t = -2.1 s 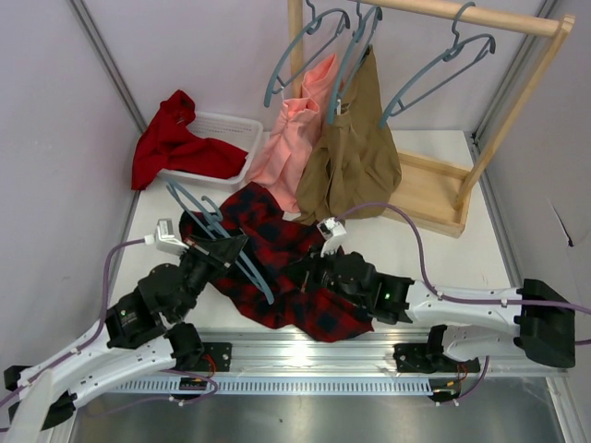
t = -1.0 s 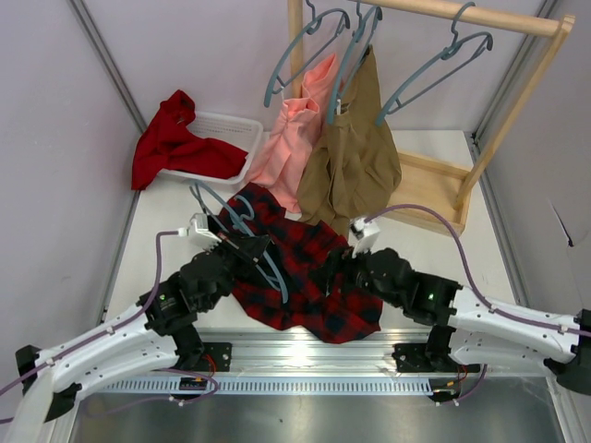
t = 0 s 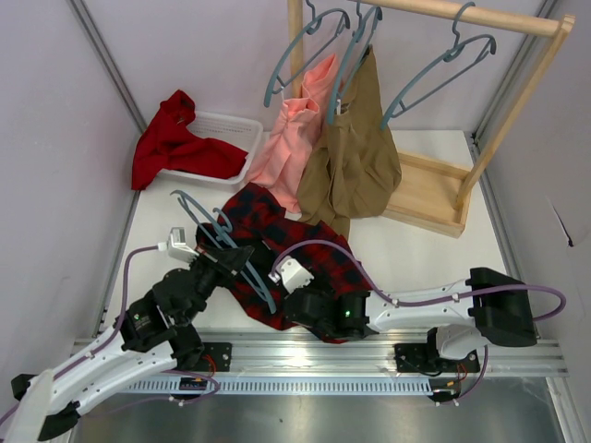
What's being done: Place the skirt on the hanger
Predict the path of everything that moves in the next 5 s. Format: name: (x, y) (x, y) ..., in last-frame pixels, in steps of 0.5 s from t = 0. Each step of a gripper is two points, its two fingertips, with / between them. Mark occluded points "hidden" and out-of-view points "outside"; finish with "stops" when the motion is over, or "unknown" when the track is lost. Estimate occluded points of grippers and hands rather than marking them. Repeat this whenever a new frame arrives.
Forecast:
red and dark plaid skirt: (286, 267) (289, 268) (292, 270) (294, 271) (297, 271) stops
blue plastic hanger: (224, 246) (226, 245) (231, 244) (247, 248) (261, 253) (254, 262) (252, 263) (252, 265) (252, 264) (249, 261) (248, 261)
robot's left gripper: (251, 248)/(251, 248) (250, 247)/(250, 247) (259, 249)/(259, 249) (267, 241)/(268, 241) (284, 255)/(285, 254) (276, 268)/(276, 268) (273, 267)/(273, 267) (273, 269)/(273, 268) (273, 268)/(273, 267) (269, 262)/(269, 262) (268, 263)/(268, 263)
robot's right gripper: (302, 292)/(314, 280) (309, 258)/(309, 258) (319, 274)/(319, 274) (312, 272)/(312, 272) (309, 272)/(309, 272) (314, 261)/(314, 261) (301, 250)/(302, 251) (298, 239)/(317, 247) (297, 284)/(321, 284) (305, 272)/(316, 272) (305, 274)/(305, 274)

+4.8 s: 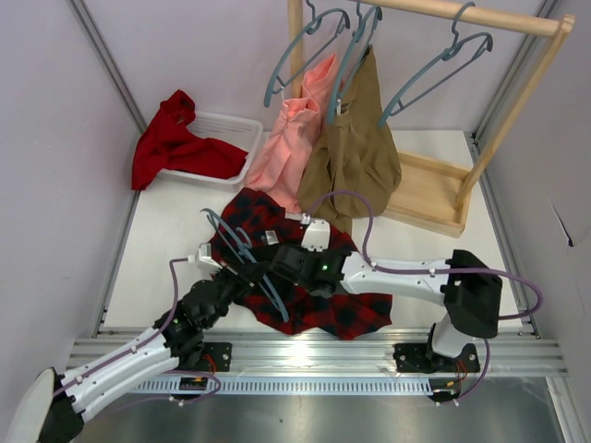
robot's right gripper: (305, 270)/(305, 270) (314, 273)/(314, 273) (289, 268)/(309, 266) (279, 268)/(303, 266) (298, 281)/(318, 279) (323, 282)/(323, 282) (338, 285)/(338, 285) (307, 265)/(320, 261) (293, 287)/(301, 276) (309, 281)/(316, 264) (320, 283)/(324, 271)

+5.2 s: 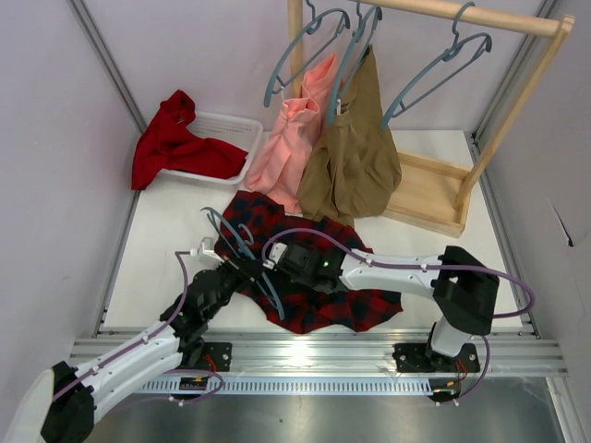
blue plastic hanger: (247, 258) (243, 251) (253, 238) (262, 232) (265, 229) (251, 238) (243, 249) (244, 254) (244, 254) (244, 254) (248, 251)
robot's left gripper: (267, 261)/(267, 261) (262, 253)/(263, 252) (269, 229)/(269, 229) (269, 216)/(269, 215) (270, 214)/(270, 214) (259, 221)/(258, 221) (251, 240)/(251, 239) (251, 242)/(251, 242) (251, 243)/(251, 242) (252, 243)/(252, 242) (256, 240)/(256, 239)
robot's right gripper: (324, 272)/(324, 272) (325, 259)/(325, 259) (319, 263)/(319, 263) (315, 261)/(315, 261) (309, 260)/(309, 260) (315, 255)/(318, 253) (294, 268)/(303, 256) (300, 280)/(306, 265) (304, 280)/(309, 259) (312, 259)/(312, 259) (315, 256)/(315, 256)

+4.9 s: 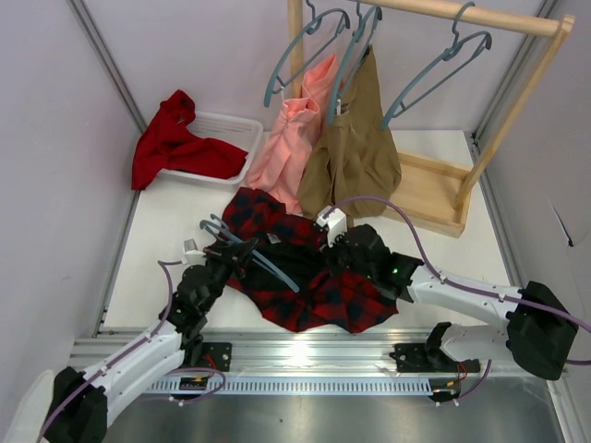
blue plastic hanger: (248, 252) (250, 242) (249, 236) (248, 235) (244, 229) stops
robot's left gripper: (256, 240)/(256, 240) (257, 229)/(257, 228) (252, 222)/(252, 221) (252, 220)/(252, 220) (244, 216)/(244, 216) stops
robot's right gripper: (316, 254)/(316, 254) (304, 256)/(304, 256) (296, 258)/(296, 258) (297, 262)/(297, 262) (299, 271)/(299, 271) (284, 261)/(284, 261) (295, 252)/(295, 252) (288, 249)/(288, 249) (276, 252)/(276, 252) (276, 260)/(276, 260) (296, 249)/(296, 249)

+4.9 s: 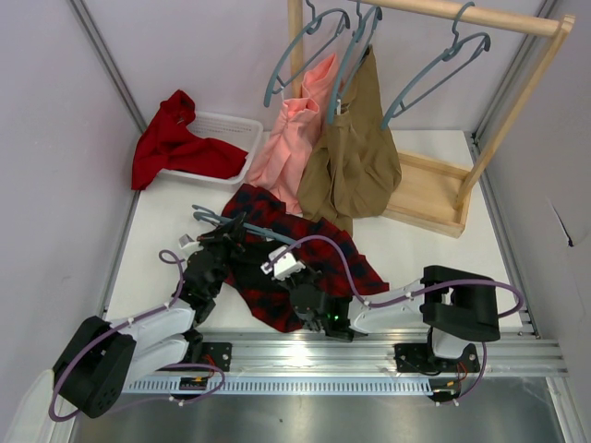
red and dark plaid skirt: (293, 261) (293, 261) (293, 262) (294, 263) (294, 263) (295, 264) (295, 265) (278, 262) (255, 264) (255, 270) (255, 271)
blue plastic hanger: (245, 227) (245, 227) (245, 227) (245, 227) (245, 227) (246, 228) (246, 227) (233, 199) (224, 189) (215, 206) (219, 204)
robot's left gripper: (245, 215)/(245, 214) (245, 214)/(244, 214) (245, 215)/(244, 214) (245, 215)/(244, 215) (245, 215)/(244, 215) (245, 215)/(245, 215) (245, 215)/(244, 215) (242, 185)/(242, 185) (253, 190)/(253, 190) (235, 214)/(236, 214) (237, 202)/(237, 201)
robot's right gripper: (294, 250)/(294, 250) (294, 245)/(294, 245) (289, 243)/(289, 243) (282, 247)/(282, 247) (282, 251)/(282, 251) (274, 263)/(289, 251) (272, 265)/(302, 240) (319, 219)/(355, 209) (350, 193)/(387, 185) (280, 239)/(302, 214) (231, 255)/(253, 228)

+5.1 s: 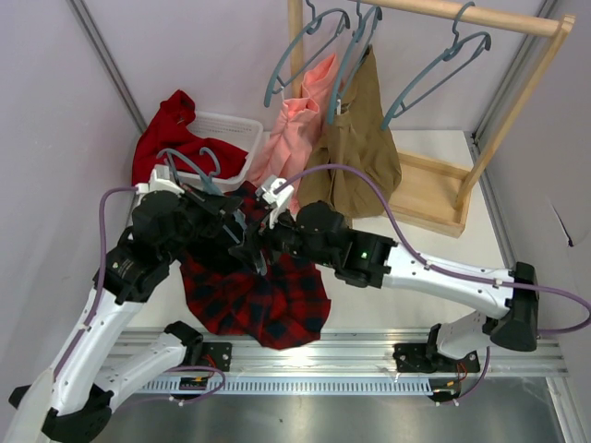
red and dark plaid skirt: (255, 271) (255, 270) (254, 269) (254, 268) (255, 269) (259, 270) (259, 271) (257, 275) (270, 287) (291, 280) (301, 276)
blue plastic hanger: (220, 203) (226, 198) (233, 196) (240, 195) (248, 195) (247, 190) (242, 187) (238, 208) (270, 216) (304, 200) (316, 192)
robot's left gripper: (240, 200)/(240, 200) (244, 193)/(244, 193) (224, 188)/(241, 172) (226, 180)/(254, 170) (228, 185)/(254, 174) (248, 188)/(263, 181) (255, 181)/(256, 180) (255, 202)/(256, 202) (285, 222)/(286, 223) (312, 196)/(313, 197) (334, 195)/(335, 195)
robot's right gripper: (230, 251)/(250, 228) (242, 223)/(245, 221) (250, 221)/(252, 219) (255, 218)/(258, 216) (256, 220)/(259, 218) (256, 215)/(259, 213) (248, 221)/(271, 210) (349, 163)/(380, 162) (412, 103)/(445, 114) (406, 80)/(435, 91) (412, 79)/(422, 83)

